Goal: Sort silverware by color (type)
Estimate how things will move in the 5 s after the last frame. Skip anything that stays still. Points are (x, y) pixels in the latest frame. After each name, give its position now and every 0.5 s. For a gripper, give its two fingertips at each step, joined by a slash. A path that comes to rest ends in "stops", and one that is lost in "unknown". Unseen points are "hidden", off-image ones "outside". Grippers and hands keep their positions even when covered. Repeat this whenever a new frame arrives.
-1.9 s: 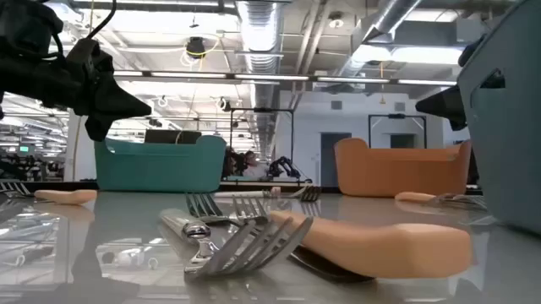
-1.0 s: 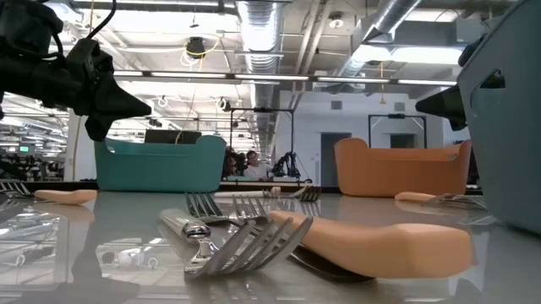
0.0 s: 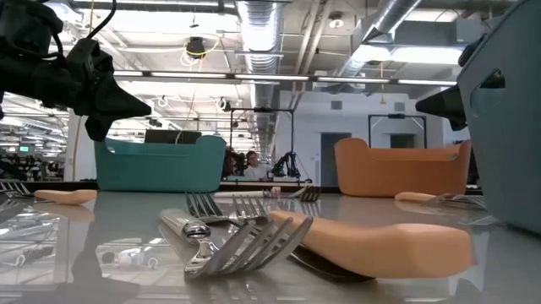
white-handled fork: hidden hidden hidden hidden hidden hidden hidden hidden hidden (420, 81) (358, 56)
robot's left gripper: (151, 111)/(151, 111) (151, 111)/(151, 111) (152, 112)/(152, 112) (161, 66)/(161, 66) (197, 88)/(197, 88) (198, 96)/(199, 92) (196, 101)/(199, 92) (196, 101)/(199, 92) (197, 100)/(199, 92) (198, 98)/(200, 90) (231, 29)/(229, 12)
robot's right gripper: (417, 110)/(416, 112) (417, 110)/(416, 112) (417, 109)/(416, 111) (408, 78)/(407, 80) (433, 91)/(432, 94) (504, 138)/(491, 142) (529, 193)/(511, 190) (527, 218)/(515, 213) (502, 180)/(500, 180) (399, 74)/(398, 77) outside/(282, 6)

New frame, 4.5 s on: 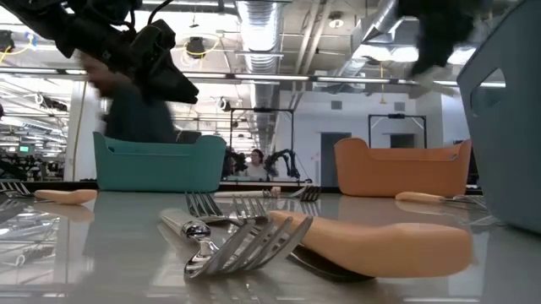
white-handled fork: (420, 81) (358, 56) (296, 32) (257, 11) (260, 21) (259, 20) (250, 10) (183, 81) (178, 133) hidden hidden
robot's left gripper: (198, 98)/(200, 90) (231, 29)/(229, 12) (244, 11)/outside (246, 17)/(241, 0) outside outside outside (204, 50)/(204, 50) (189, 114)/(189, 114) (173, 143)/(173, 143) (178, 137)/(174, 139)
robot's right gripper: (399, 74)/(398, 77) outside/(282, 6) (259, 22)/(256, 29) (262, 5)/(258, 12) (261, 16)/(257, 23) (261, 16)/(257, 24) (263, 14)/(253, 43) (277, 28)/(266, 62) (277, 27)/(265, 61) (287, 9)/(273, 44) (300, 35)/(294, 63)

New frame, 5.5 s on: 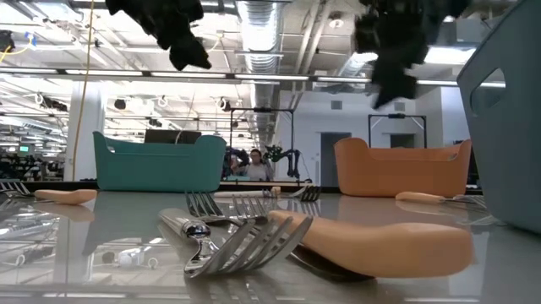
orange-handled fork: (440, 199) (440, 199) (440, 199) (429, 188) (374, 131) (362, 99) (379, 135) hidden hidden hidden hidden
robot's left gripper: (210, 66)/(209, 56) (224, 73)/(221, 64) (226, 72)/(224, 62) (226, 73)/(223, 63) (225, 74)/(222, 65) (223, 76)/(220, 66) (221, 86)/(223, 76) (218, 91)/(224, 81) (222, 86)/(226, 79) (219, 72)/(214, 61) (217, 73)/(210, 62)
robot's right gripper: (376, 87)/(381, 111) (424, 158)/(453, 169) (426, 193)/(457, 201) (443, 208)/(448, 208) (369, 147)/(371, 148) (365, 98)/(366, 99) (384, 139)/(383, 139) (398, 166)/(396, 164) (411, 139)/(414, 136) (436, 130)/(448, 130) (498, 199)/(518, 195)

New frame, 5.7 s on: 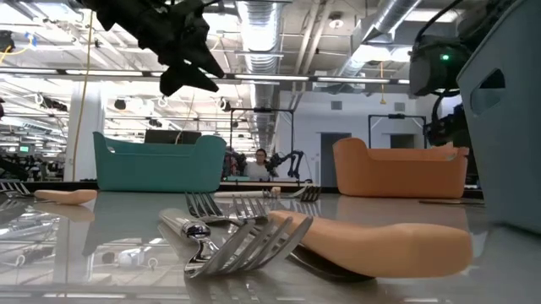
silver metal fork: (482, 203) (412, 140) (402, 43) hidden hidden hidden hidden hidden hidden hidden hidden
blue-grey plastic basket: (509, 122) (509, 122) (509, 122) (508, 122) (503, 121) (507, 122) (526, 114) (530, 97) stops
robot's left gripper: (219, 86)/(224, 74) (210, 97)/(218, 87) (189, 100)/(186, 90) (164, 76)/(152, 62) (171, 68)/(160, 53) (178, 76)/(172, 63) (191, 72)/(188, 60) (194, 70)/(190, 59) (179, 71)/(170, 59) (182, 68)/(170, 58) (232, 97)/(229, 91)
robot's right gripper: (481, 206)/(481, 206) (406, 157)/(407, 158) (417, 7)/(417, 8) outside outside outside outside outside outside outside outside/(374, 13)

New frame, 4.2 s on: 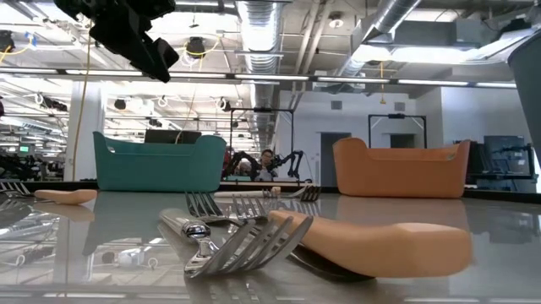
robot's left gripper: (171, 75)/(159, 64) (199, 67)/(191, 58) (261, 128)/(262, 123) (264, 177)/(269, 176) (242, 191)/(246, 192) (224, 206)/(225, 206) (245, 123)/(245, 123) (221, 93)/(221, 93) (260, 163)/(260, 162) (258, 200)/(258, 202) (246, 208)/(246, 208)
robot's right gripper: outside outside (368, 39)/(365, 54) (383, 48)/(375, 60) (383, 57)/(375, 66) (380, 59)/(374, 69) (366, 36)/(361, 49) (341, 19)/(341, 33) (343, 29)/(342, 44) (347, 39)/(346, 52) (340, 35)/(340, 49)

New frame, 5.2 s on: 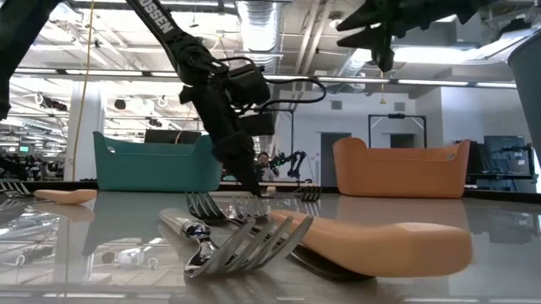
white-handled fork: (255, 194) (253, 191) (253, 191) (253, 191) (239, 186) (269, 191) (291, 194) stops
orange-handled fork: (292, 193) (294, 193) (294, 193) (294, 193) (286, 193) stops
robot's left gripper: (245, 199)/(245, 199) (253, 110)/(253, 110) (265, 152)/(265, 152) (269, 193)/(268, 194) (272, 170)/(272, 170) (229, 91)/(229, 91) (245, 87)/(245, 86) (288, 149)/(293, 144) (283, 177)/(289, 177) (274, 206)/(275, 206) (271, 191)/(272, 191)
robot's right gripper: (338, 29)/(338, 43) (333, 17)/(334, 32) (331, 25)/(332, 40) (334, 28)/(335, 43) (334, 30)/(335, 44) (332, 33)/(334, 46) (332, 65)/(336, 78) (333, 68)/(336, 81) (341, 75)/(342, 87) (342, 78)/(343, 89) (343, 78)/(344, 90)

